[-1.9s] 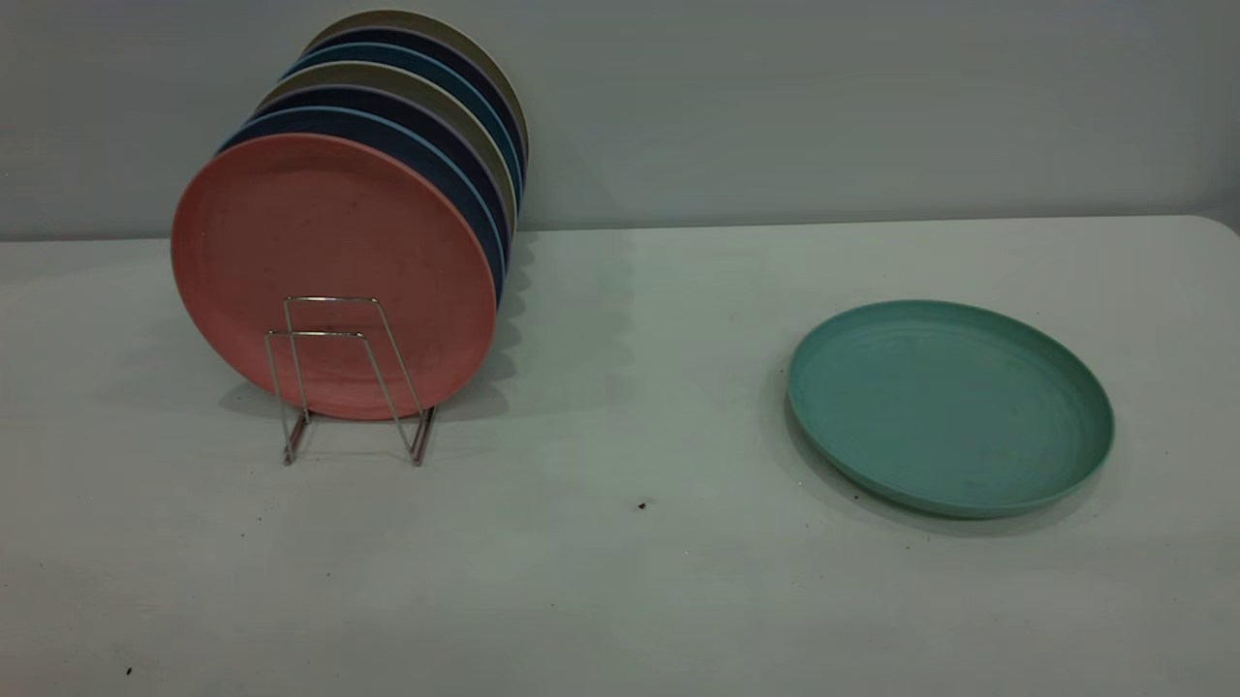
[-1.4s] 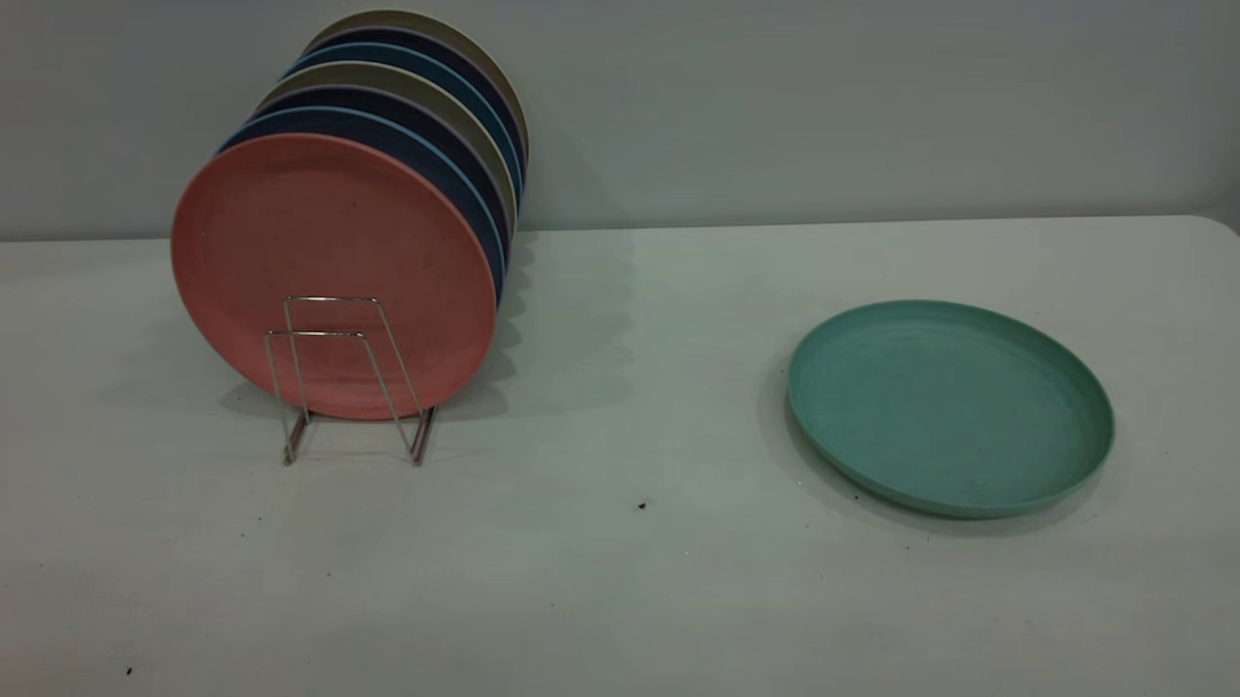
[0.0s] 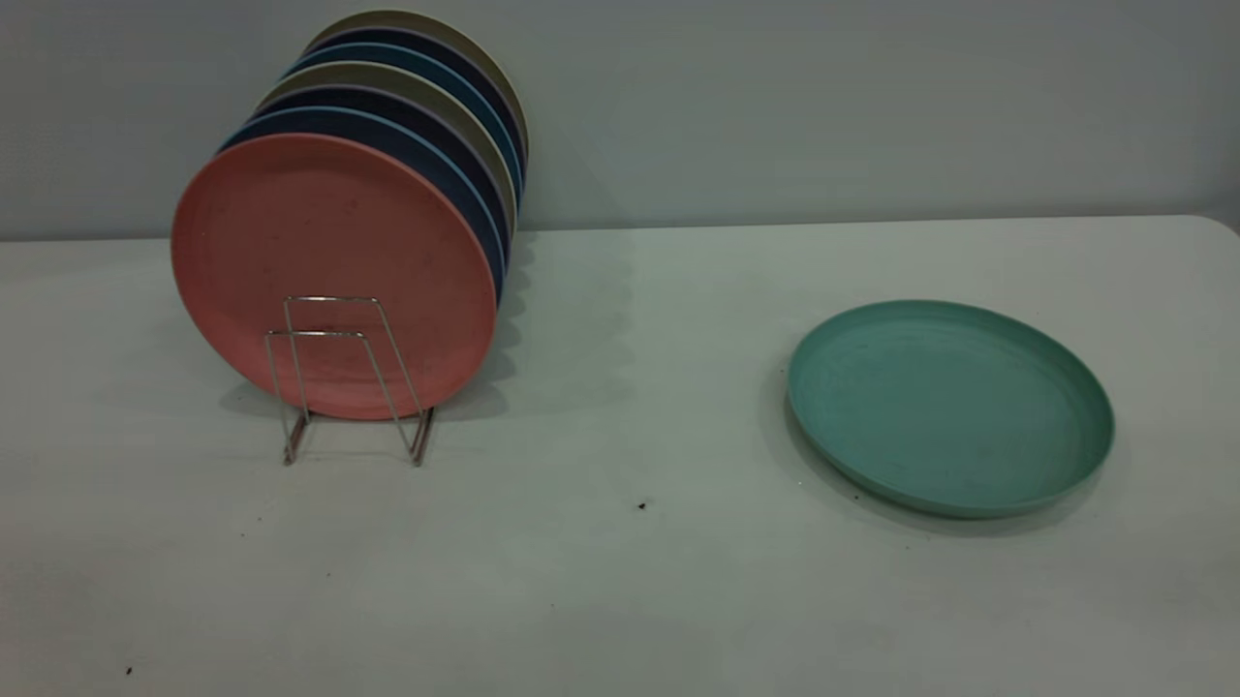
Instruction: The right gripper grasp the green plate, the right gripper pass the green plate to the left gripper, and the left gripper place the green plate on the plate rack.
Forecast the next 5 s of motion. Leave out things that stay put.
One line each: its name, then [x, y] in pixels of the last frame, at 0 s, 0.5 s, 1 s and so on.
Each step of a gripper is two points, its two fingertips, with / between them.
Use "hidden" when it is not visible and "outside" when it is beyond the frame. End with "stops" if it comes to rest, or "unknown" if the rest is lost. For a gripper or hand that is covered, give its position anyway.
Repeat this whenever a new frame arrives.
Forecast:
green plate: [949, 407] [949, 407] [949, 407] [949, 407] [949, 407] [949, 407] [947, 407] [881, 386] [814, 365] [800, 374] [796, 346]
robot's left gripper: outside outside [216, 89]/[290, 93] [518, 258]/[587, 265] [553, 297]/[622, 298] [554, 297]/[623, 298] [565, 330]/[634, 328] [619, 358]/[690, 355] [648, 348]/[714, 336] [694, 357]/[710, 353] [695, 325]/[709, 322]
robot's right gripper: outside outside [1121, 256]/[1201, 265] [1070, 325]/[1131, 353] [1093, 389]/[1143, 420] [1061, 407]/[1095, 433] [1077, 418]/[1079, 420] [982, 394]/[983, 395] [927, 369]/[927, 370] [919, 380]/[920, 382] [924, 287]/[949, 314]

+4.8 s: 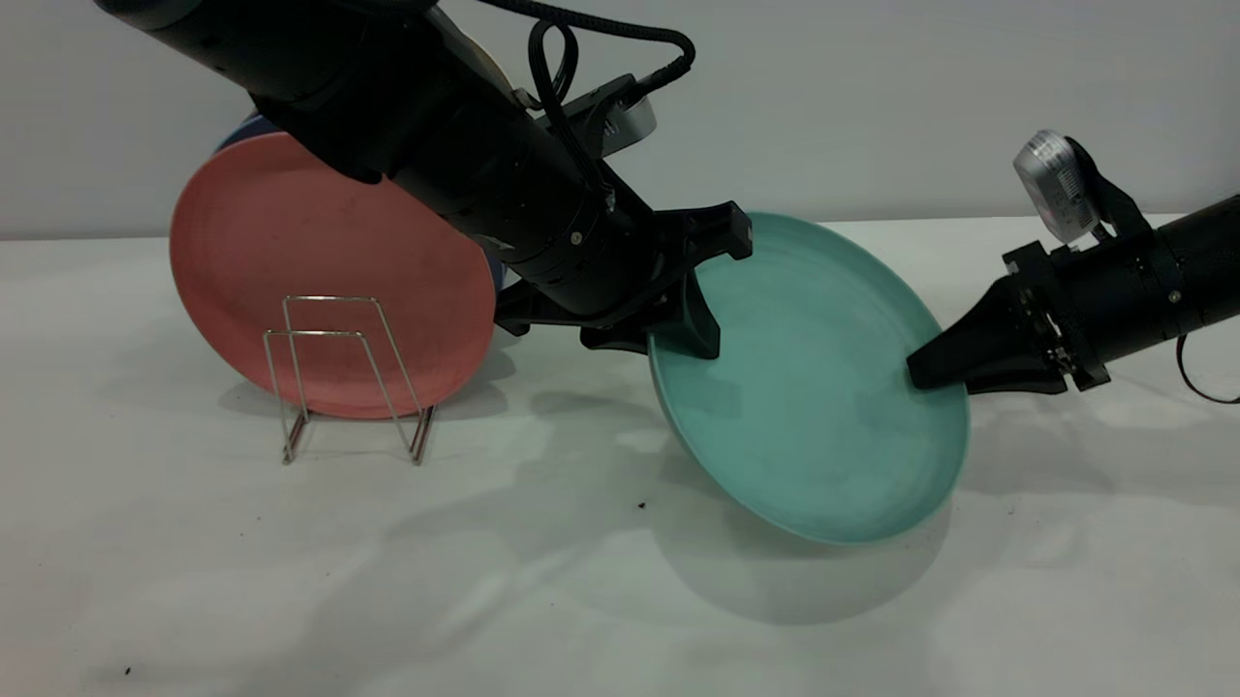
green plate: [808, 378] [771, 308] [418, 160] [227, 90] [207, 114] [237, 144] [257, 166] [270, 199] [284, 235] [300, 285] [306, 301]
robot's left gripper: [694, 353]/[710, 349] [681, 260]/[695, 258] [330, 44]/[340, 44] outside outside [228, 33]/[224, 48] [250, 53]/[247, 68] [261, 88]/[259, 102] [271, 124]/[268, 137] [275, 135]/[272, 160] [276, 126]/[274, 175]
robot's right gripper: [915, 370]/[923, 378] [996, 138]/[1019, 186] outside outside outside outside outside outside outside outside outside

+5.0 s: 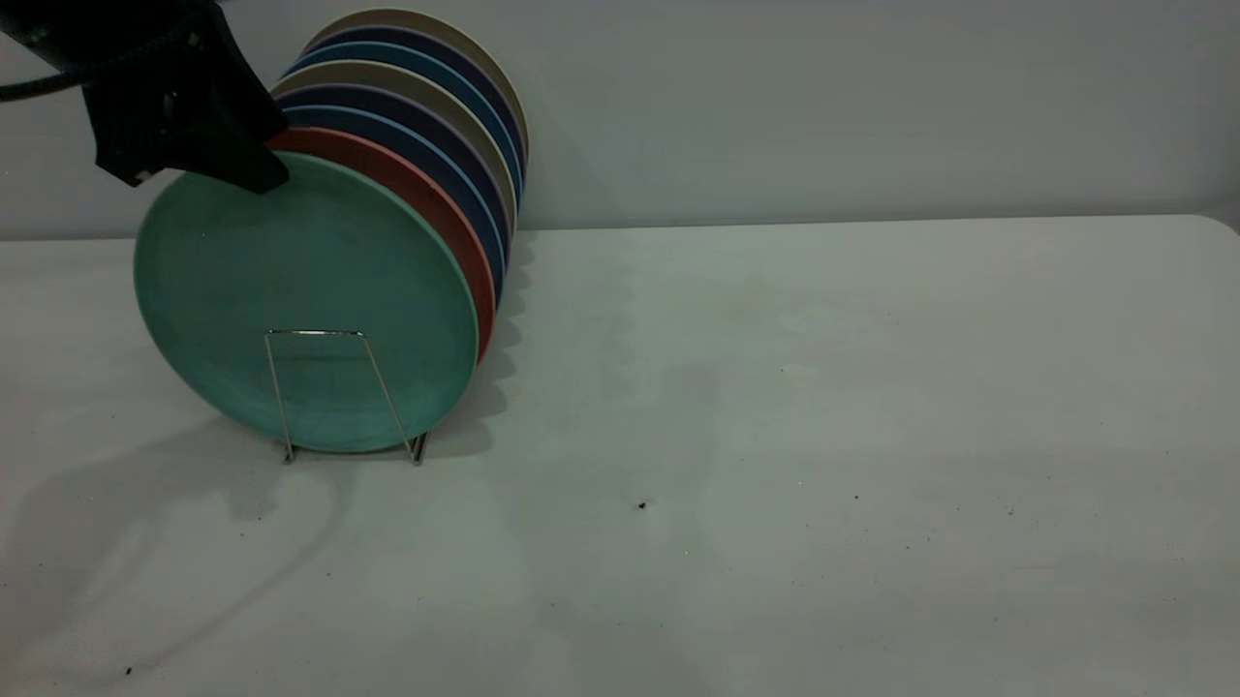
robot's left gripper: [276, 128]/[275, 177] [248, 111]/[247, 163] outside outside outside outside outside outside outside stops

